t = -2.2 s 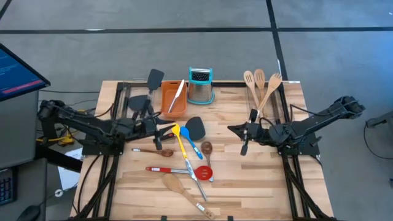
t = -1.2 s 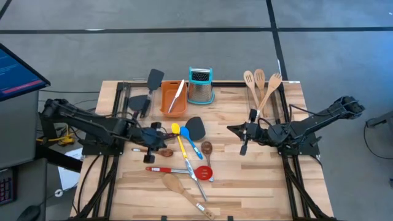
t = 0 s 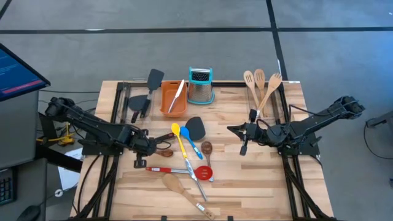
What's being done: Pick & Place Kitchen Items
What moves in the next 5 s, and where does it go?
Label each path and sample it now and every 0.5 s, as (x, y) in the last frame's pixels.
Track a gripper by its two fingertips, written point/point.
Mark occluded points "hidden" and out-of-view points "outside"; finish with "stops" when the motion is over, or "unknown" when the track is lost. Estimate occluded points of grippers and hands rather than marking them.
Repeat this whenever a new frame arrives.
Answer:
dark wooden spoon: (154, 152) (154, 152) (154, 152) (154, 152) (154, 151) (154, 151) (154, 150) (155, 150) (157, 150) (158, 150) (166, 132)
robot's left gripper: (148, 153)/(148, 153) (150, 148)/(150, 151) (147, 150)/(147, 154) (146, 150)/(147, 154) (147, 150)/(147, 153) (148, 151)/(148, 152) (149, 152)/(149, 152) (151, 153)/(151, 153) (152, 153)/(152, 153) (155, 153)/(155, 153) (169, 136)/(169, 136)

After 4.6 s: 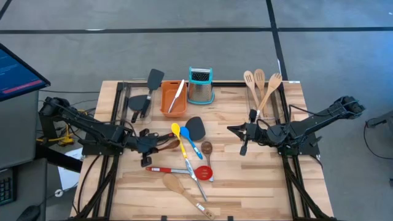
dark wooden spoon: (161, 149) (167, 128) (177, 113) (186, 108) (185, 107) (187, 109) (188, 111) (188, 111) (194, 108) (212, 101) (242, 98)
robot's left gripper: (158, 151)/(158, 151) (172, 129)/(172, 129) (182, 111)/(182, 111) (187, 108)/(187, 108) (187, 108)/(187, 108) (189, 110)/(189, 110) (189, 110)/(189, 110) (188, 109)/(189, 110) (185, 105)/(186, 107) (183, 106)/(185, 110) (182, 107)/(185, 112)
robot's right gripper: (227, 128)/(227, 128) (227, 124)/(227, 124) (215, 115)/(215, 115) (203, 112)/(204, 111) (191, 110)/(194, 104) (190, 107)/(193, 101) (191, 105)/(191, 104) (191, 105)/(191, 104) (193, 104)/(193, 103) (211, 100)/(212, 99) (245, 92)/(246, 91)

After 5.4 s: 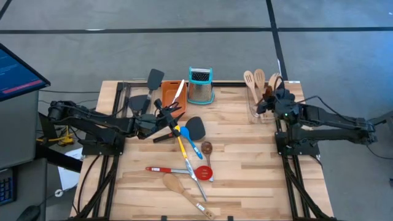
dark wooden spoon: (262, 99) (269, 100) stops
robot's left gripper: (182, 108)/(185, 112) (182, 108)/(185, 112) (182, 107)/(185, 111) (182, 107)/(185, 111) (182, 107)/(185, 112) (182, 107)/(185, 111) (182, 107)/(185, 112) (184, 111)/(187, 115) (189, 121)/(190, 126) (190, 125)/(191, 130) (190, 125)/(191, 130)
robot's right gripper: (264, 94)/(264, 94) (268, 97)/(269, 97) (266, 99)/(267, 99) (266, 99)/(269, 99) (260, 95)/(261, 95) (244, 95)/(244, 95) (228, 115)/(228, 115) (218, 132)/(218, 132) (227, 118)/(227, 118) (227, 115)/(227, 115) (227, 115)/(227, 115)

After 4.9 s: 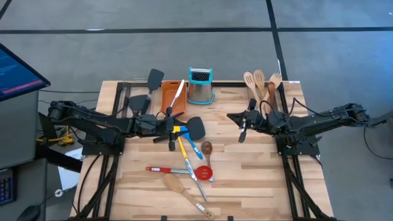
robot's left gripper: (190, 125)/(191, 130) (190, 125)/(191, 129) (188, 124)/(188, 124) (189, 123)/(189, 123) (185, 128)/(185, 128) (189, 113)/(189, 113) (183, 133)/(183, 133) (183, 139)/(183, 139) (184, 139)/(182, 141) (189, 127)/(189, 127) (181, 139)/(181, 140)

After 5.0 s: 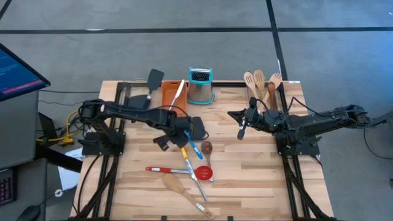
yellow spoon: (179, 139) (179, 139) (179, 139) (179, 139) (179, 140) (179, 141) (180, 142) (184, 137) (186, 127) (186, 113) (187, 112)
robot's left gripper: (181, 139)/(181, 140) (184, 140)/(183, 140) (183, 137)/(180, 141) (182, 139)/(178, 143) (180, 139)/(177, 143) (180, 140)/(180, 141) (180, 143)/(180, 143) (183, 141)/(183, 141) (189, 125)/(189, 126) (187, 109)/(188, 109) (189, 113)/(189, 113)
robot's right gripper: (227, 112)/(227, 112) (227, 112)/(227, 112) (227, 112)/(227, 112) (227, 112)/(227, 112) (227, 112)/(227, 112) (227, 112)/(227, 112) (227, 112)/(227, 112) (227, 112)/(227, 112) (227, 112)/(227, 112) (225, 115)/(225, 115) (205, 116)/(205, 116)

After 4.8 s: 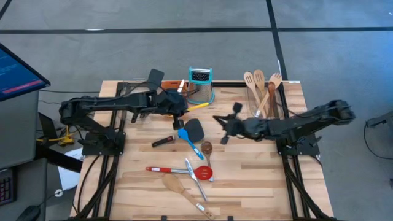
yellow spoon: (187, 110) (187, 114) (187, 117) (187, 121) (186, 125) (186, 128) (186, 129) (200, 116) (227, 96) (246, 89) (249, 91)
robot's left gripper: (188, 111)/(188, 111) (188, 115)/(188, 115) (189, 121)/(189, 122) (189, 129)/(189, 129) (189, 130)/(189, 131) (191, 128)/(191, 129) (196, 120)/(196, 127) (193, 112)/(192, 118) (184, 109)/(183, 113) (182, 115)/(182, 117) (182, 115)/(182, 118)
robot's right gripper: (213, 116)/(213, 116) (200, 117)/(200, 116) (198, 122)/(199, 117) (195, 124)/(195, 119) (195, 122)/(195, 121) (195, 121)/(195, 121) (195, 121)/(195, 121) (208, 112)/(208, 112) (232, 102)/(232, 102) (251, 98)/(251, 98) (256, 102)/(256, 102)

